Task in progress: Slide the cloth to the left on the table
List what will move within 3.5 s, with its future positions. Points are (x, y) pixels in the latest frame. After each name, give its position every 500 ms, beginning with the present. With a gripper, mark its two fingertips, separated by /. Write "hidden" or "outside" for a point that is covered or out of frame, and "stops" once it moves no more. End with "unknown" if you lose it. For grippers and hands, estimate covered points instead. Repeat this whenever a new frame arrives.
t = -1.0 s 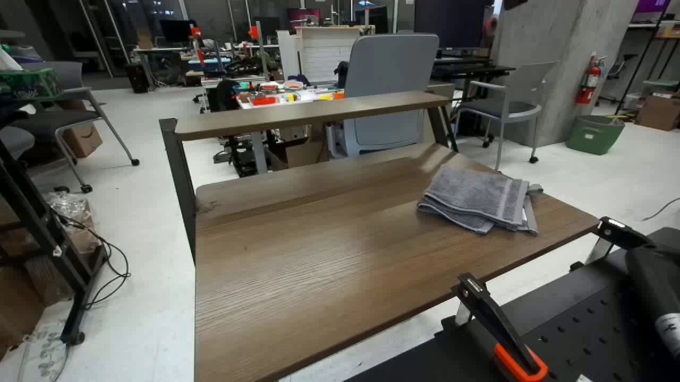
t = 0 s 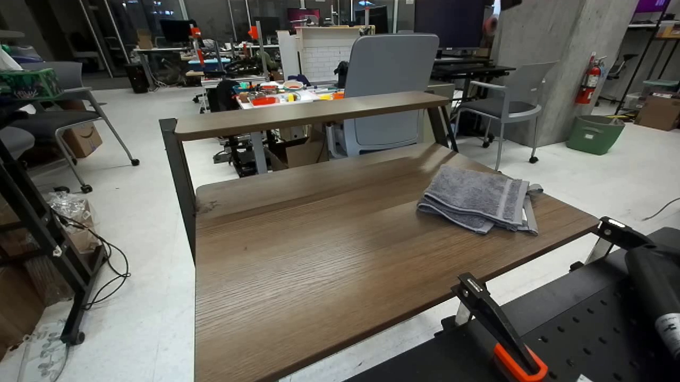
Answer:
grey folded cloth: (480, 199) (480, 199) (480, 199) (480, 199) (461, 199) (426, 199) (366, 201) (338, 202)
gripper: outside/(517, 5) (572, 31)/(494, 47) (551, 109)/(488, 112) (542, 173)/(483, 168) (520, 212)/(465, 205) (468, 223)/(418, 219) (398, 220)/(351, 220) (371, 205)/(324, 207)

